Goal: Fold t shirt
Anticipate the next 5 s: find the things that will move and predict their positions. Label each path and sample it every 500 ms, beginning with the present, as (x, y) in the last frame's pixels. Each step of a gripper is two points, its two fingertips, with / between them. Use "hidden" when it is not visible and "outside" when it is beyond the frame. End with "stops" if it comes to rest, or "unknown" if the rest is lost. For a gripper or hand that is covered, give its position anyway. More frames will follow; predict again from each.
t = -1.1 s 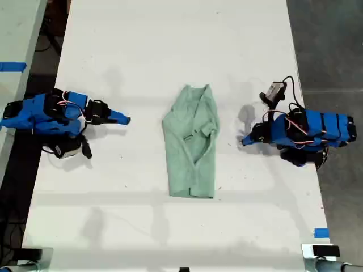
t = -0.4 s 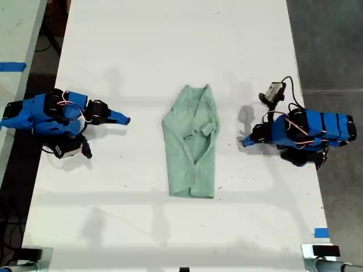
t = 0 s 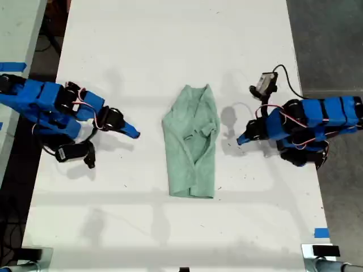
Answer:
light green t-shirt: (191, 142) (191, 142) (191, 142) (191, 142) (189, 144) (186, 142) (183, 140) (180, 137) (179, 134) stops
robot's left gripper: (141, 135)/(141, 135) (174, 180)/(173, 180) (177, 188)/(169, 183) (177, 189)/(176, 189) (176, 193)/(175, 193) (162, 216)/(162, 216) (173, 147)/(173, 147) (171, 123)/(157, 121) (151, 96)/(148, 97) (127, 122)/(127, 122) (128, 127)/(128, 127)
robot's right gripper: (239, 141)/(239, 141) (206, 174)/(206, 174) (205, 184)/(218, 180) (208, 187)/(222, 182) (204, 189)/(207, 189) (188, 207)/(190, 206) (180, 136)/(182, 136) (202, 118)/(216, 118) (226, 103)/(237, 105) (241, 130)/(242, 130) (244, 135)/(245, 135)

